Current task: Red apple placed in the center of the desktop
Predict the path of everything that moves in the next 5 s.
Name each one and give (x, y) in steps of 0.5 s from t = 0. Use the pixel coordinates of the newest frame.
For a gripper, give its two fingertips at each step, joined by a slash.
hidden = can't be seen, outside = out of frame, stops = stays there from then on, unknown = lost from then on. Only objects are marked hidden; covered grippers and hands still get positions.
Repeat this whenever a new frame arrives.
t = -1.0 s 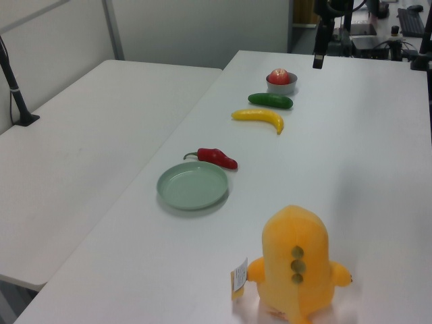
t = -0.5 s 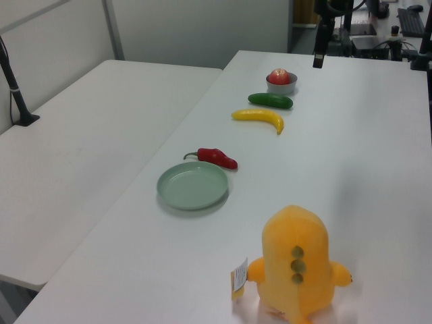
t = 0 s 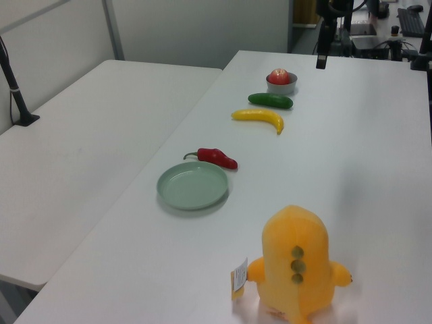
red apple: (279, 79) (279, 79) (279, 79) (279, 79) (279, 79) (279, 79) (279, 79) (279, 79) (279, 79) (277, 73) (277, 54)
gripper: (325, 55)/(320, 68) (326, 41)/(320, 53) (309, 32)/(301, 44) (294, 39)/(284, 51) (288, 47)/(278, 60) (284, 58)/(272, 70) (285, 66)/(273, 77) (284, 71)/(274, 82) (283, 72)/(274, 81) (282, 65)/(273, 74) (280, 43)/(271, 52)

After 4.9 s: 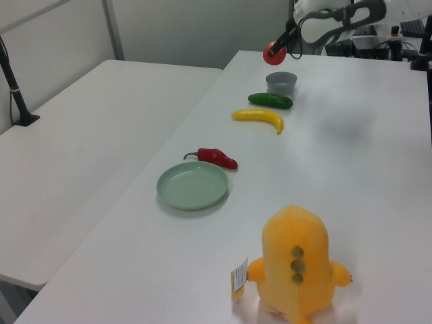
red apple: (274, 53) (293, 57) (317, 65) (349, 94) (355, 120) (344, 134) (342, 139) (349, 139) (352, 141) stops
gripper: (280, 46)/(271, 55) (290, 40)/(282, 48) (316, 56)/(313, 65) (349, 85)/(350, 95) (353, 110)/(354, 121) (341, 124)/(339, 136) (341, 128)/(338, 141) (342, 110)/(338, 125) (338, 73)/(332, 85) (341, 41)/(335, 49) (340, 33)/(334, 41)

